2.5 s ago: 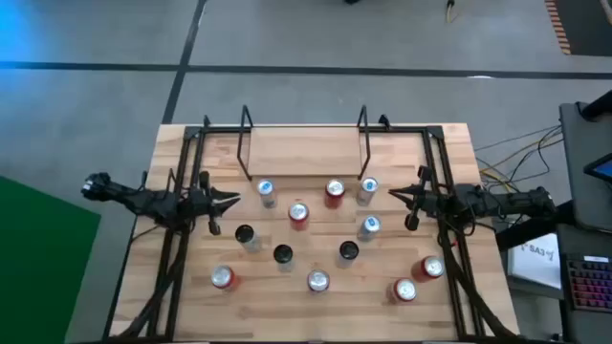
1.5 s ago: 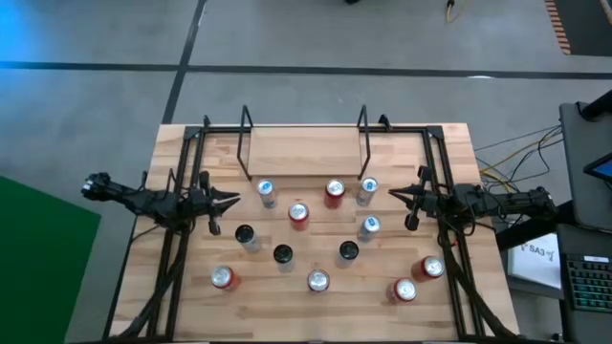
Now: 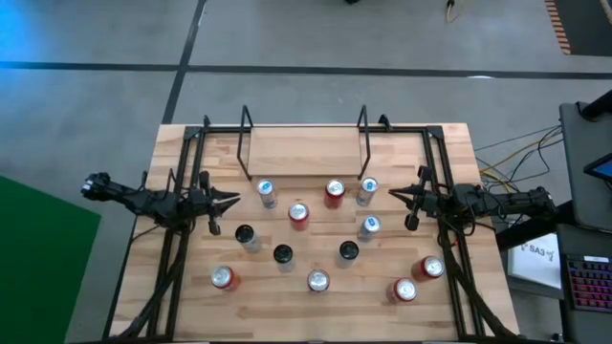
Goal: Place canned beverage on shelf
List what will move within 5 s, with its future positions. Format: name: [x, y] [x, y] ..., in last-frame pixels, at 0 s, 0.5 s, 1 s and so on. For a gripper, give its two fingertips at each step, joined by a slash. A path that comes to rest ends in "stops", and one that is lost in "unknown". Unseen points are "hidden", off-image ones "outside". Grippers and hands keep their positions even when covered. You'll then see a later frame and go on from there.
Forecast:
robot's left gripper: [239, 195]/[240, 198] [238, 193]/[238, 195] [228, 181]/[228, 183] [225, 182]/[225, 184] [239, 187]/[239, 189] [254, 191]/[255, 194] stops
robot's right gripper: [384, 195]/[384, 195] [384, 195]/[384, 195] [391, 184]/[391, 184] [385, 181]/[385, 181] [379, 183]/[379, 183] [372, 192]/[372, 192] [378, 197]/[378, 197] [372, 199]/[372, 199] [365, 210]/[365, 210] [372, 224]/[372, 224] [371, 228]/[371, 217]

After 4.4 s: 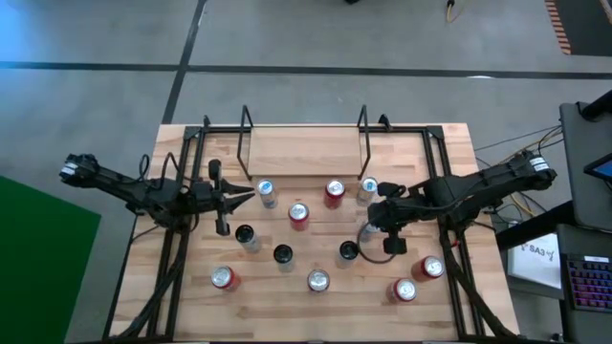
slim silver and blue can: [368, 228] [368, 228] [368, 228] [368, 228] [368, 228] [367, 228] [358, 220] [347, 210] [338, 203] hidden hidden
robot's right gripper: [372, 226]/[372, 225] [371, 227]/[371, 220] [368, 233]/[372, 214] [369, 234]/[373, 215] [367, 234]/[372, 215] [367, 230]/[370, 216] [369, 226]/[372, 212] [358, 218]/[362, 203] [337, 195]/[341, 178] [317, 157]/[322, 142] [322, 146]/[327, 133]

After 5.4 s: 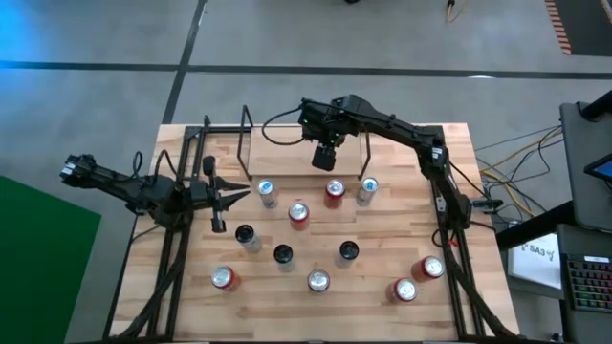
robot's right gripper: [323, 153]/[326, 141] [313, 154]/[316, 141] [314, 155]/[317, 142] [316, 156]/[319, 144] [318, 159]/[321, 147] [313, 157]/[317, 142] [311, 153]/[315, 138] [310, 146]/[316, 132] [305, 168]/[307, 161] [304, 176]/[304, 176] [319, 163]/[319, 163]

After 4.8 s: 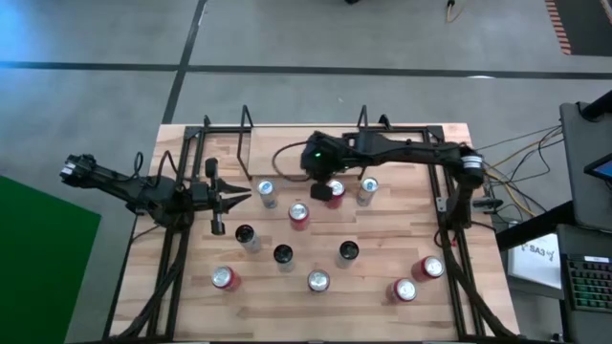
robot's right gripper: [310, 172]/[310, 172] [321, 165]/[321, 165] [320, 159]/[320, 159] [318, 153]/[318, 153] [312, 158]/[312, 157] [311, 151]/[311, 151] [319, 158]/[319, 158] [313, 152]/[313, 152] [311, 148]/[311, 148] [313, 151]/[313, 150] [310, 153]/[310, 153]

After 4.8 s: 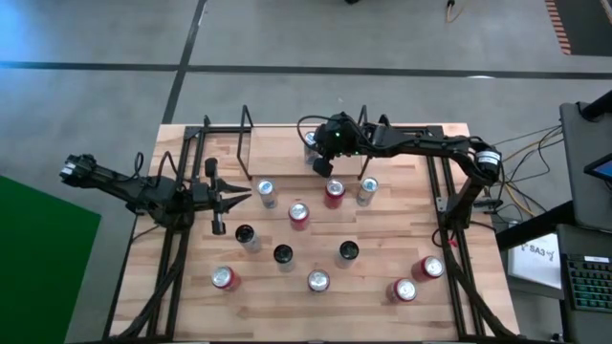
slim silver and blue can: [312, 149] [312, 148] [312, 147] [312, 142] [312, 142] [312, 140] [311, 139] [311, 137] stops
robot's right gripper: [312, 148]/[312, 147] [312, 151]/[312, 151] [311, 152]/[311, 152] [314, 144]/[314, 144] [315, 147]/[315, 147] [314, 148]/[314, 148] [312, 144]/[313, 143] [314, 139]/[314, 138] stops

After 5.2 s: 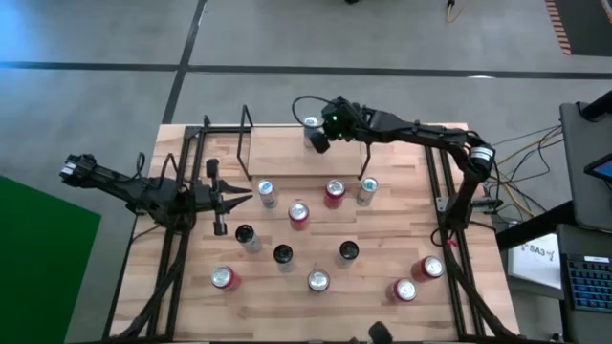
robot's right gripper: [325, 123]/[325, 123] [322, 118]/[322, 118] [322, 119]/[322, 118] [319, 123]/[319, 123] [318, 127]/[318, 127] [313, 144]/[313, 144] [311, 138]/[311, 138] [317, 141]/[317, 140] [317, 136]/[317, 135] [311, 130]/[311, 130] [311, 130]/[311, 129]

